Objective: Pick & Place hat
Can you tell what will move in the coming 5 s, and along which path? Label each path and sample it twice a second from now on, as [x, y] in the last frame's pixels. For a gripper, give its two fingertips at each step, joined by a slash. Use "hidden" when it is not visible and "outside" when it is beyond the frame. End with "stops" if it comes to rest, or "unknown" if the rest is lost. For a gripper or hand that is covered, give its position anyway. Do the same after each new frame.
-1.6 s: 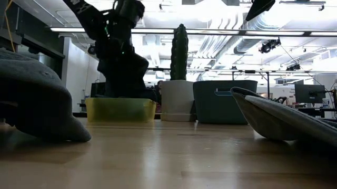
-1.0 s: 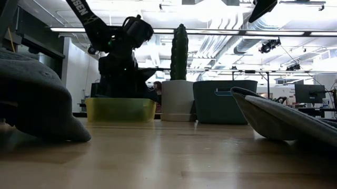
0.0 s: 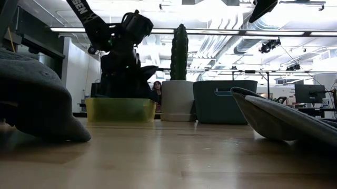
dark navy hat: [125, 88] [125, 87] [125, 87] [124, 87] [124, 90] [124, 90] [124, 90] [124, 90] [125, 93] [124, 97] [124, 98]
robot's left gripper: [134, 76]/[134, 69] [137, 71]/[137, 64] [138, 59]/[139, 51] [140, 47]/[142, 39] [143, 34]/[145, 28] [144, 36]/[144, 36] [136, 40]/[136, 40] [124, 70]/[124, 70] [131, 89]/[131, 89] [131, 102]/[131, 102] [131, 108]/[131, 108]
robot's right gripper: [253, 17]/[250, 22] [253, 17]/[250, 22] [253, 17]/[250, 22] [251, 15]/[248, 20] [249, 14]/[246, 19] [249, 14]/[246, 19] [249, 14]/[247, 19] [242, 12]/[242, 17] [239, 10]/[239, 15] stops

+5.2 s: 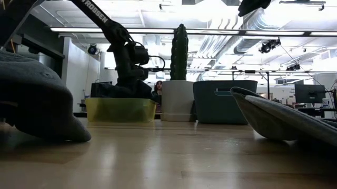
dark navy hat: [124, 98] [124, 100] [124, 101] [123, 103] [120, 103] [118, 101] [118, 99] [118, 98] [115, 95] [111, 92] [106, 88]
yellow plastic bin: [121, 110] [121, 110] [121, 110] [120, 110] [116, 110] [114, 110] [114, 110] [114, 110] [114, 110] [110, 110] [106, 110]
robot's left gripper: [131, 108]/[131, 108] [124, 115]/[124, 115] [122, 119]/[122, 119] [124, 114]/[124, 114] [118, 104]/[118, 104] [117, 95]/[117, 95] [117, 90]/[117, 90] [133, 88]/[133, 88] [131, 102]/[131, 102] [127, 105]/[127, 105] [132, 87]/[132, 87]

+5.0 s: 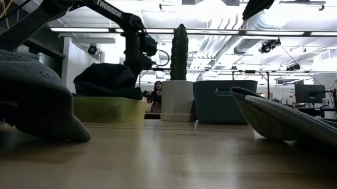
dark navy hat: [106, 88] [106, 88] [106, 88] [106, 88] [106, 88] [106, 89] [103, 89] [99, 90] [90, 89] [82, 90] [78, 92]
yellow plastic bin: [106, 110] [106, 110] [106, 110] [106, 110] [106, 110] [105, 110] [103, 110] [98, 110] [88, 109] [81, 109] [77, 109]
robot's left gripper: [132, 87]/[132, 87] [132, 82]/[132, 82] [135, 61]/[135, 61] [134, 70]/[134, 70] [138, 79]/[135, 81] [136, 85]/[133, 88] [135, 94]/[133, 96] [123, 94]/[123, 94] [111, 91]/[111, 91] [99, 91]/[99, 91] [84, 102]/[84, 102]

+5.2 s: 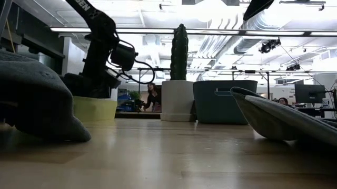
robot's left gripper: [82, 108]/[82, 108] [93, 104]/[92, 104] [100, 91]/[94, 90] [109, 77]/[109, 77] [101, 76]/[101, 76] [74, 77]/[74, 77] [64, 97]/[64, 97] [69, 111]/[69, 111] [76, 104]/[77, 104] [72, 87]/[84, 87] [76, 68]/[88, 67]

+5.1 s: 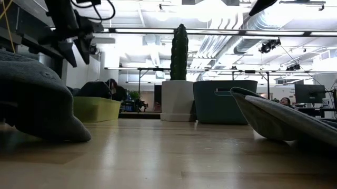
gray baseball cap: [34, 98] [34, 98] [34, 98] [34, 98] [34, 98] [34, 98] [34, 98] [34, 98] [34, 98] [34, 98] [35, 115]
robot's left gripper: [77, 66]/[88, 64] [76, 52]/[81, 48] [59, 18]/[59, 18] outside outside outside outside outside/[2, 32] outside/[11, 56] outside/[20, 59] outside/[6, 104]
robot's right gripper: [252, 12]/[250, 15] [258, 15]/[254, 18] [264, 27]/[258, 31] [264, 26]/[258, 30] [264, 25]/[258, 30] [272, 25]/[265, 32] [276, 20]/[266, 27] [282, 12]/[270, 21] [284, 9]/[271, 19] stops

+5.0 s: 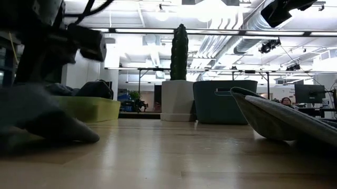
gray baseball cap: [35, 115] [29, 116] [30, 125] [32, 126] [43, 95] [70, 50] [113, 37] [156, 24] [168, 27] [173, 27] [180, 25]
robot's left gripper: outside/[6, 104] outside outside outside [19, 86]/[19, 86] [62, 17]/[62, 17] [115, 6]/[115, 5] [152, 12]/[153, 12] [167, 18]/[167, 18] [171, 17]/[171, 17] [181, 13]/[181, 13]
robot's right gripper: [284, 9]/[271, 19] [285, 9]/[271, 19] [293, 13]/[278, 23] [294, 13]/[279, 23] outside/[281, 6] outside outside outside [213, 9]/[203, 3] [209, 2]/outside [206, 7]/[200, 3]

